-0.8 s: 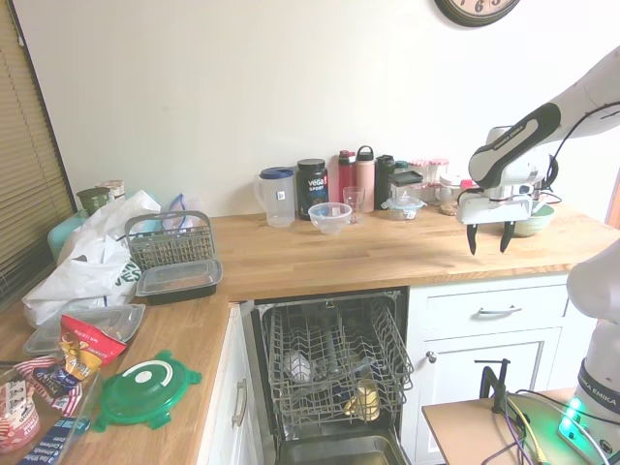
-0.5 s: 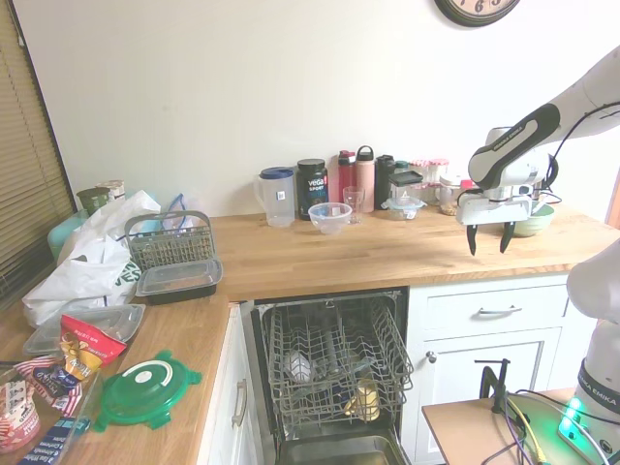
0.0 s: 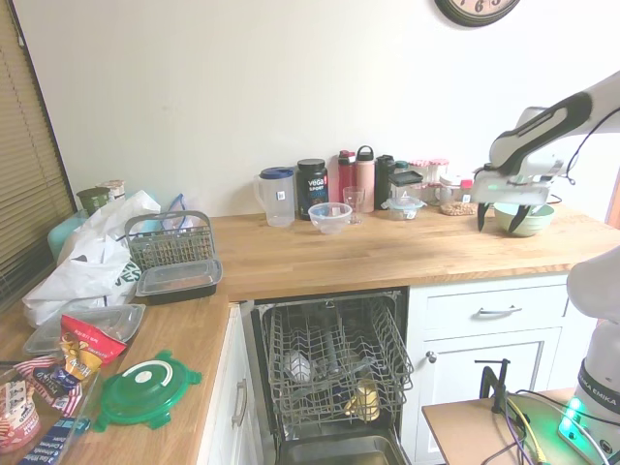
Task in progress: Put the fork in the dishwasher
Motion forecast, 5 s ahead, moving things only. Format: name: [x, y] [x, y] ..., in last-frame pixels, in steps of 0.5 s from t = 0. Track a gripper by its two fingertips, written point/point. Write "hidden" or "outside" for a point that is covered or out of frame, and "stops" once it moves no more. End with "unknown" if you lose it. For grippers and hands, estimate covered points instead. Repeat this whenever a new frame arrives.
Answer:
silver fork: [533, 213] [533, 213] [533, 213] [533, 213] [533, 213] [533, 213] [532, 213] [531, 211] [531, 206] [536, 192] [534, 187]
robot gripper: [480, 232]/[510, 232] [490, 201]/[518, 208] [500, 186]/[526, 196] [508, 194]/[534, 203] [516, 201]/[541, 209] [522, 207]/[544, 214] [526, 210]/[539, 215] [530, 210]/[536, 213] [532, 202]/[538, 205] [539, 184]/[545, 186] [535, 175]/[541, 177]

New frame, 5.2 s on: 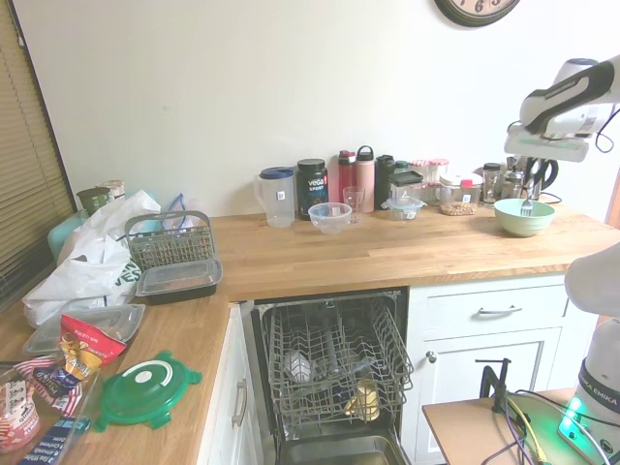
silver fork: [530, 191] [479, 268] [456, 293] [422, 304] [414, 317] [374, 330] [374, 335] [373, 342] [372, 348] [376, 367] [375, 376]
robot gripper: [528, 179]/[535, 181] [468, 254]/[474, 256] [441, 277]/[446, 278] [403, 290]/[409, 287] [395, 306]/[400, 303] [356, 320]/[360, 317] [356, 326]/[361, 322] [357, 335]/[363, 331] [356, 344]/[366, 334] [353, 350]/[371, 328] [345, 335]/[365, 314]

